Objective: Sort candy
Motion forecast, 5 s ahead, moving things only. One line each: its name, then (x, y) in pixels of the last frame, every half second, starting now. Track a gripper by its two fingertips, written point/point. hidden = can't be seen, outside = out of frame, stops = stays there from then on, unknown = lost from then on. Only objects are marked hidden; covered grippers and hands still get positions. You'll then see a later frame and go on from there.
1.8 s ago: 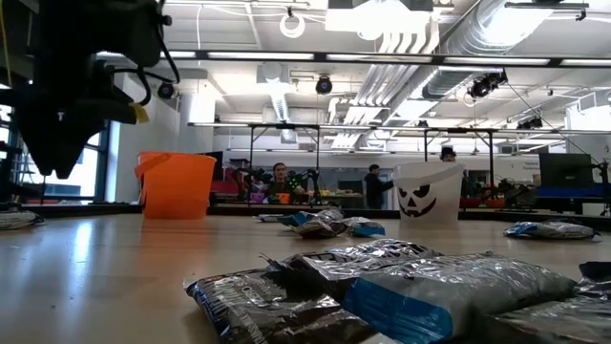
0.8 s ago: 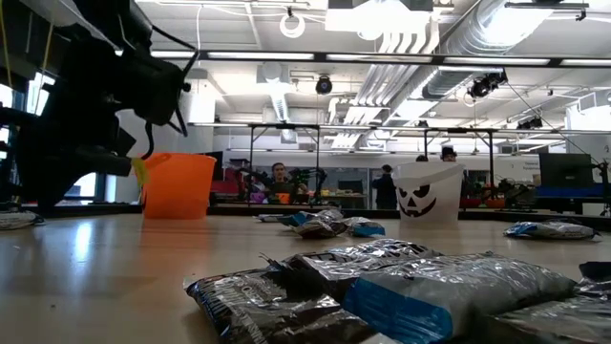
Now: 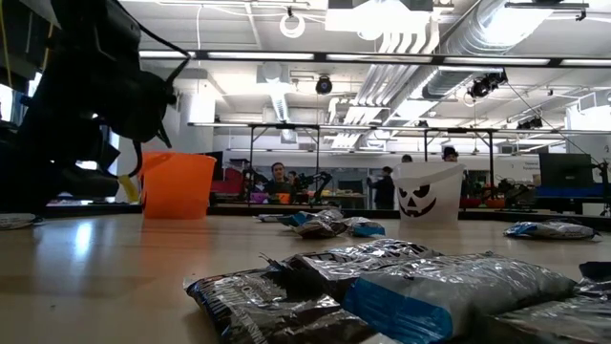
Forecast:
brown and silver candy bar: (13, 221) (58, 203) (134, 174) (175, 81) (188, 39) (187, 40) (184, 48) hidden hidden hidden hidden
robot's left gripper: outside (54, 225)/(55, 225) (144, 170)/(144, 170) (183, 73)/(183, 73) (194, 35)/(194, 35) (181, 32)/(182, 31) (188, 49)/(189, 49) (190, 73)/(192, 73) (194, 84)/(198, 84) (206, 76)/(210, 74) (230, 52)/(234, 49)

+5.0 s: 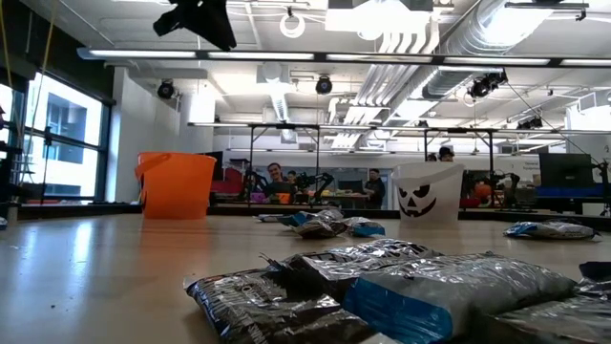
brown and silver candy bar: (319, 229) (319, 229) (319, 229) (319, 229) (319, 229) (319, 229) (320, 228) (322, 226) (324, 225) (328, 221) (332, 210)
robot's left gripper: (230, 52)/(234, 49) (240, 67)/(244, 64) (248, 87)/(253, 82) (292, 125)/(308, 114) (316, 174)/(336, 164) (317, 181)/(339, 169) (310, 202)/(334, 192) (309, 237)/(332, 228) (316, 243)/(333, 237) (324, 240)/(326, 240) (330, 220)/(330, 220)

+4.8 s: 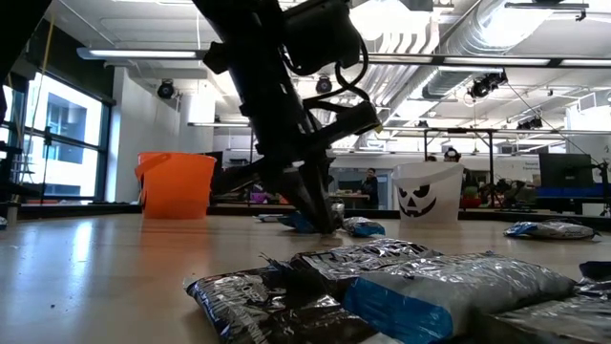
brown and silver candy bar: (330, 218) (335, 198) (322, 71) hidden hidden hidden hidden (198, 92) hidden hidden hidden
robot's left gripper: (327, 229)/(327, 229) (334, 204)/(334, 204) (319, 74)/(319, 74) outside outside (193, 2)/(193, 2) (183, 47)/(183, 47) (191, 93)/(191, 93) (188, 108)/(192, 108) (189, 108)/(194, 108) (220, 100)/(224, 98)

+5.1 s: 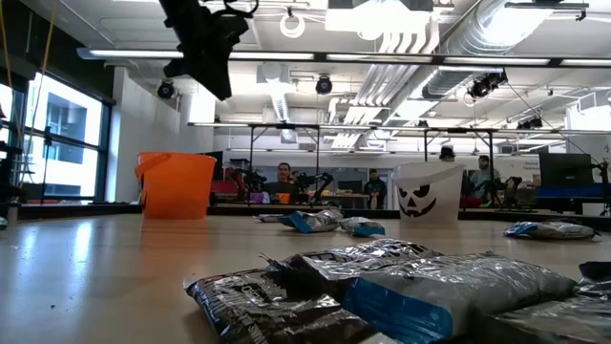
brown and silver candy bar: (359, 269) (359, 269) (359, 269) (359, 269) (359, 269) (359, 269) (359, 269) (359, 269) (374, 274) (398, 282) (410, 289)
silver and blue candy packet: (454, 296) (454, 296) (454, 296) (454, 296) (454, 296) (454, 296) (454, 296) (454, 296) (474, 299) (507, 304) (529, 307)
robot's left gripper: (226, 99)/(230, 96) (263, 79)/(267, 73) (310, 100)/(315, 92) (361, 88)/(366, 77) (384, 97)/(390, 85) (306, 106)/(315, 89) (328, 116)/(357, 64) (324, 196)/(370, 133) (326, 235)/(375, 177) (370, 316)/(433, 255) outside/(367, 334)

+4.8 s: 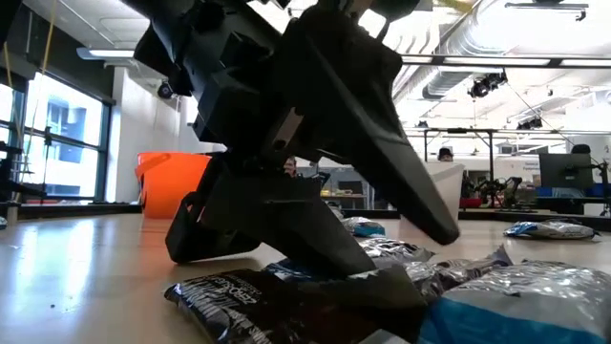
brown and silver candy bar: (412, 288) (407, 290) (407, 288) (395, 282) (373, 276) (355, 271) (355, 271) (355, 271) (355, 271) (356, 272) (363, 273)
silver and blue candy packet: (349, 261) (349, 261) (349, 261) (341, 259) (326, 256) (314, 253) stops
robot's left gripper: (353, 342)/(406, 303) outside/(358, 340) outside (326, 270)/(327, 270) (334, 169)/(334, 169) (362, 152)/(386, 113) (326, 189)/(371, 131) (342, 98)/(400, 26) (373, 68)/outside (324, 140)/(413, 92) (340, 218)/(416, 199)

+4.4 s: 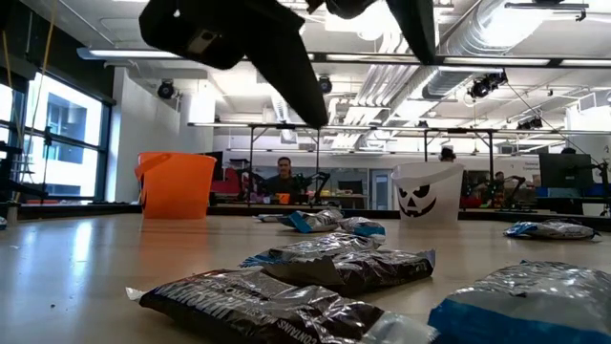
brown and silver candy bar: (355, 271) (362, 272) (368, 273) (374, 274) (378, 272) (387, 208) (396, 144) (358, 49) hidden (234, 13) (188, 41)
robot's left gripper: (319, 119)/(411, 63) (339, 207)/(413, 188) (347, 249)/(428, 236) (346, 305)/(421, 309) (358, 308)/(385, 311) (390, 279)/(408, 279) (393, 177)/(393, 176) (351, 30)/(351, 30) outside (229, 14)/(229, 14) (184, 48)/(184, 48)

